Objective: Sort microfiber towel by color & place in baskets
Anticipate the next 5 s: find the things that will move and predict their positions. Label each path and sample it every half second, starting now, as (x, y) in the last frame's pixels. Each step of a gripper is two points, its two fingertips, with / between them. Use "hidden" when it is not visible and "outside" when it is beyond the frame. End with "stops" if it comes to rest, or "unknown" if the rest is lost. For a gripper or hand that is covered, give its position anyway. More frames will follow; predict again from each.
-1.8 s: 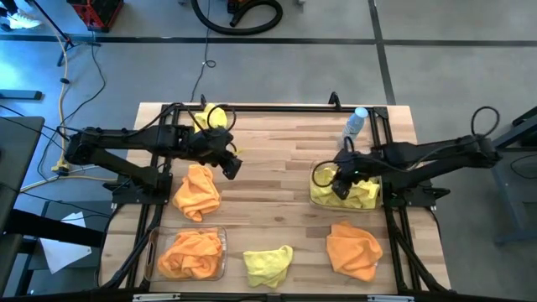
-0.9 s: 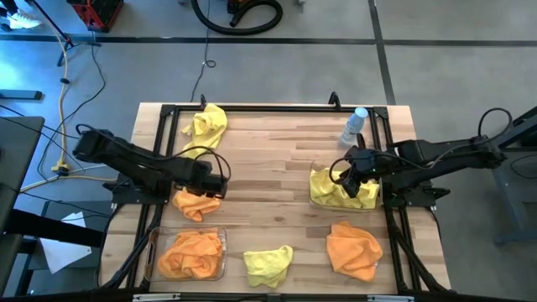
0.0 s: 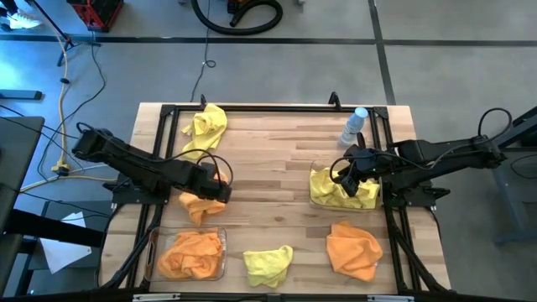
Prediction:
orange microfiber towel: (206, 196) (222, 191) (217, 236) (206, 251) (197, 250) (194, 251) (193, 252) stops
robot's left gripper: (213, 193)/(213, 193) (222, 194)/(222, 194) (223, 241)/(223, 241) (185, 253)/(185, 253) (169, 245)/(169, 245) (186, 254)/(186, 254) (187, 261)/(187, 261) (187, 262)/(188, 266) (186, 271)/(189, 281) (192, 258)/(195, 265) (204, 249)/(207, 255)

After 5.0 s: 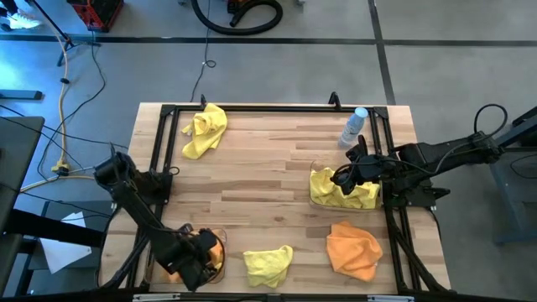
yellow microfiber towel: (206, 131) (206, 131) (206, 131) (206, 131) (206, 131) (206, 131) (206, 131) (206, 131) (206, 132) (218, 136) (266, 147)
robot's left gripper: (204, 249)/(207, 255) (201, 249)/(204, 254) (211, 245)/(215, 251) (228, 223)/(232, 228) (238, 172)/(241, 176) (215, 114)/(217, 116) (208, 111)/(215, 114) (200, 122)/(208, 125) (210, 130)/(211, 130) (233, 118)/(233, 118) (264, 117)/(264, 117)
robot's right gripper: (331, 179)/(335, 176) (331, 179)/(335, 176) (331, 180)/(335, 176) (332, 181)/(335, 176) (332, 176)/(335, 170) (332, 160)/(337, 156) (333, 154)/(338, 151) (333, 153)/(338, 150) (333, 153)/(338, 150) (333, 154)/(338, 149) (305, 163)/(309, 149)

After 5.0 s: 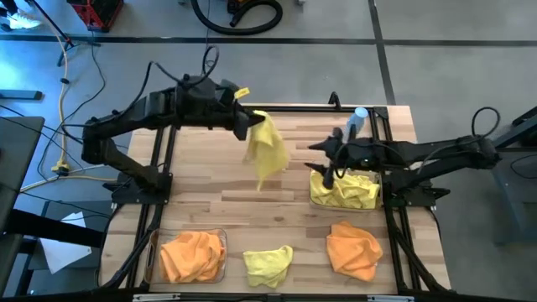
yellow microfiber towel: (266, 147) (270, 155) (278, 155) (299, 147) (324, 154) (344, 180) (345, 183) (345, 185) stops
robot's left gripper: (264, 117)/(264, 117) (283, 131)/(283, 131) (273, 134)/(273, 134) (266, 140)/(268, 143) (248, 151)/(253, 156) (230, 155)/(235, 160) (231, 154)/(235, 160) (235, 155)/(240, 160) stops
robot's right gripper: (305, 163)/(309, 149) (278, 160)/(280, 141) (285, 152)/(285, 151) (309, 137)/(309, 137) (329, 144)/(329, 144) (354, 165)/(354, 165) (352, 174)/(352, 174) (340, 195)/(340, 195) (338, 197)/(340, 195) (343, 193)/(347, 189) (344, 169)/(350, 168)

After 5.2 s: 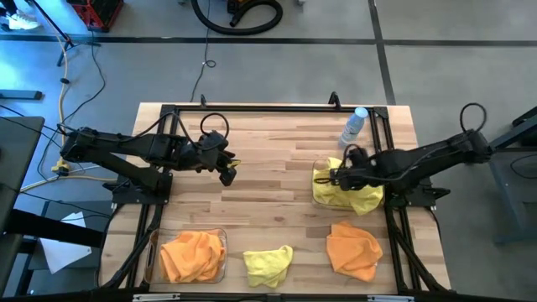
robot's right gripper: (342, 175)/(348, 175) (336, 183)/(342, 182) (336, 181)/(342, 180) (334, 160)/(340, 159) (329, 177)/(335, 176) (329, 177)/(335, 176) (330, 172)/(335, 170) (341, 181)/(347, 181) (358, 195)/(363, 195) (354, 200)/(358, 200) (351, 192)/(355, 192)

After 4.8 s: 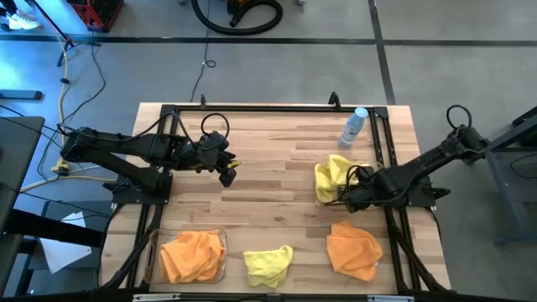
orange microfiber towel: (353, 251) (353, 251) (353, 251) (353, 251) (353, 251) (353, 251) (353, 251) (349, 252) (333, 247) (295, 222) (279, 204)
robot's left gripper: (236, 157)/(240, 162) (236, 157)/(240, 162) (236, 157)/(240, 162) (236, 158)/(240, 164) (239, 170)/(242, 178) (256, 204)/(257, 213) (260, 218)/(260, 226) (264, 219)/(265, 227) (265, 216)/(266, 225) (273, 216)/(272, 229) (274, 190)/(275, 207)
robot's right gripper: (353, 196)/(357, 196) (352, 183)/(356, 184) (348, 182)/(352, 182) (345, 180)/(349, 180) (344, 182)/(348, 180) (348, 222)/(350, 219) (347, 248)/(349, 237) (339, 259)/(339, 250) (324, 253)/(325, 252) (293, 220)/(293, 220) (280, 199)/(280, 199)

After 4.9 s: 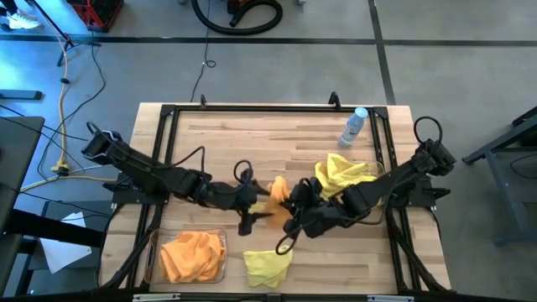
orange microfiber towel: (279, 204) (276, 204) (272, 203) (261, 209) (239, 225) (216, 241) (201, 251) (198, 252) stops
robot's left gripper: (274, 196)/(274, 214) (274, 187)/(276, 200) (273, 196)/(273, 199) (258, 193)/(258, 194) (217, 218)/(217, 218) (195, 233)/(195, 234) (211, 249)/(211, 249) (214, 253)/(215, 258) (211, 249)/(213, 261) (204, 244)/(205, 256) (196, 245)/(198, 257)
robot's right gripper: (282, 203)/(282, 203) (273, 194)/(273, 194) (272, 194)/(272, 194) (273, 200)/(276, 195) (292, 211)/(296, 205) stops

